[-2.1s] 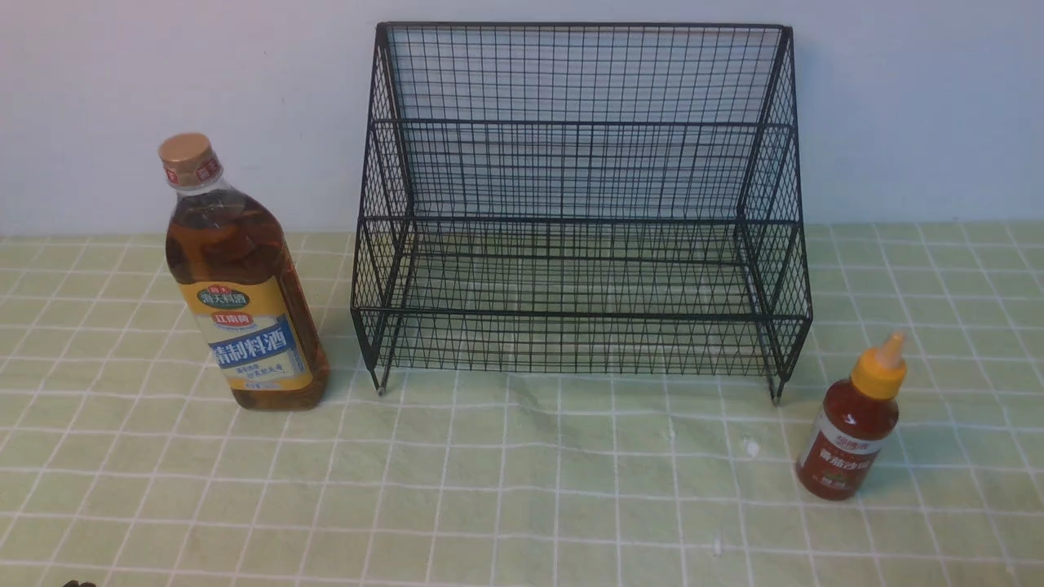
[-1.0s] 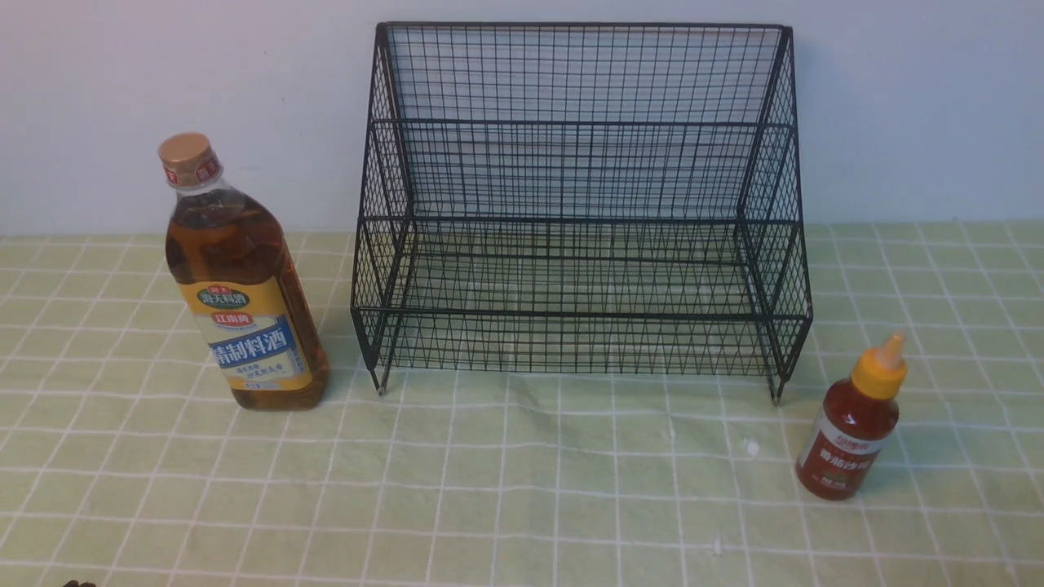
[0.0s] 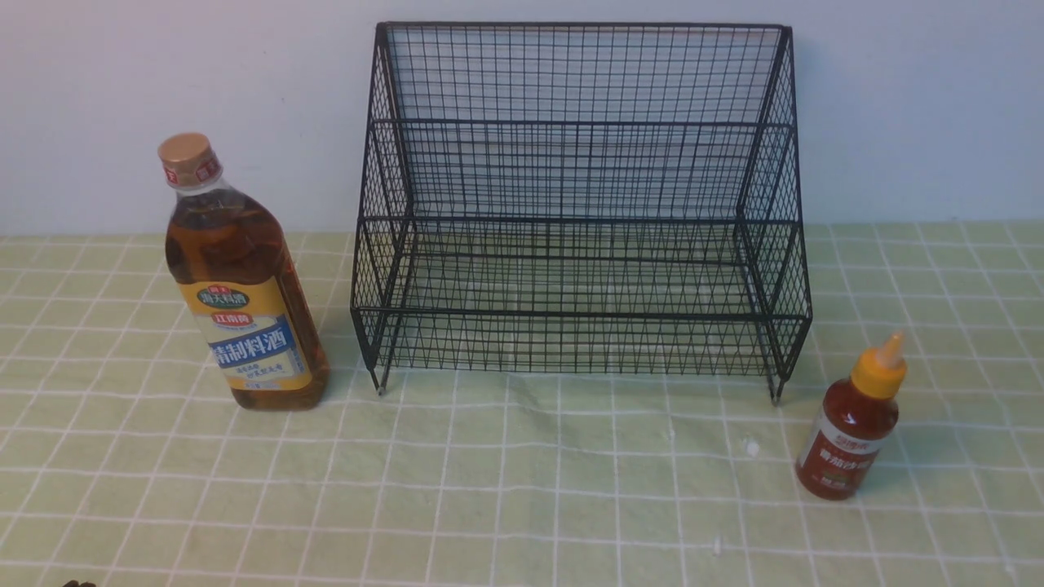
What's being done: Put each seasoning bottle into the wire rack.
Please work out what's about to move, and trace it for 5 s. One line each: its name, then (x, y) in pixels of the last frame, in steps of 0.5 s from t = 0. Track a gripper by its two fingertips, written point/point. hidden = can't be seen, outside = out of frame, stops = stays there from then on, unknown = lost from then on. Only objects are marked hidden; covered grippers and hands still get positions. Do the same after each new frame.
red sauce bottle with yellow cap: (851, 426) (851, 426) (851, 426) (851, 426) (865, 423) (816, 245) (769, 229) (728, 264) (732, 276) (736, 285) (736, 285)
robot's right gripper: outside (976, 313)/(1014, 313) (875, 341)/(934, 338) (854, 366)/(910, 365) (857, 381)/(894, 376) (855, 163)/(894, 154) (734, 176)/(767, 169) (719, 219)/(749, 211) (722, 217)/(771, 203) outside outside

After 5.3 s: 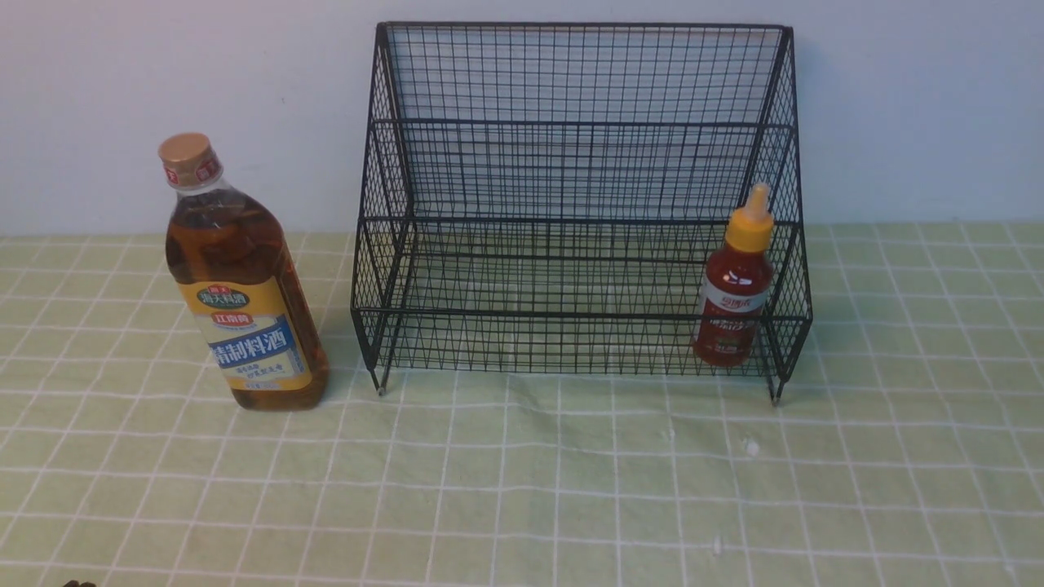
large amber cooking wine bottle: (243, 284) (243, 284) (243, 284) (243, 284) (243, 284) (243, 284) (243, 284) (244, 284) (247, 284) (250, 233) (291, 102)
robot's left gripper: outside outside outside outside outside outside (34, 273)/(92, 273) (154, 153)/(246, 154) (232, 160)/(273, 159) (169, 44)/(214, 41) outside

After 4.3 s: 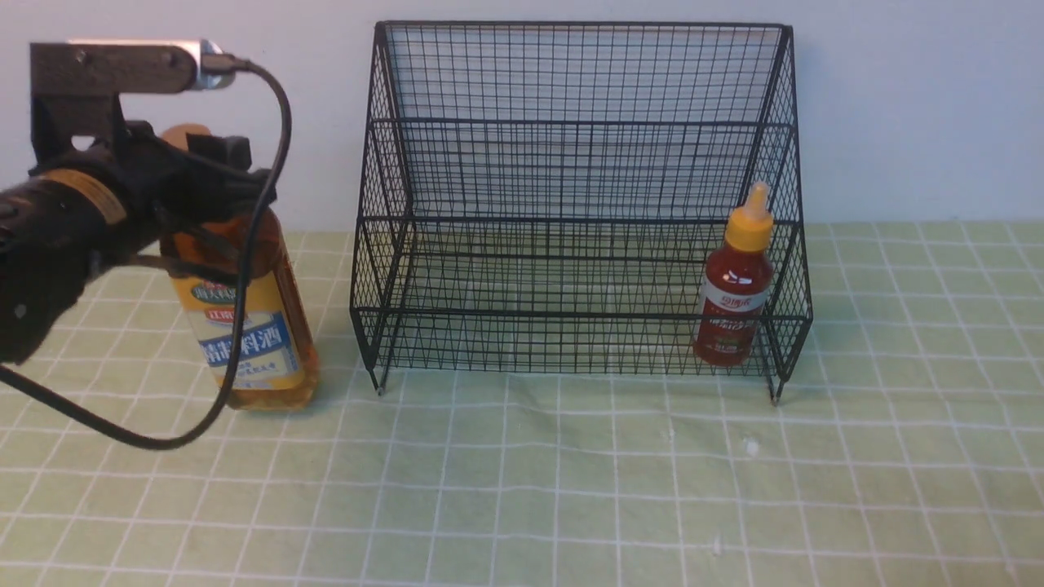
large amber cooking wine bottle: (237, 277) (277, 146) (331, 58) (404, 98) (419, 150) (429, 171) stops
robot's left gripper: (205, 138)/(246, 136) outside outside outside (403, 2)/outside (437, 32)/(476, 36) outside (286, 37)/(306, 43) (202, 262)/(202, 262) outside outside

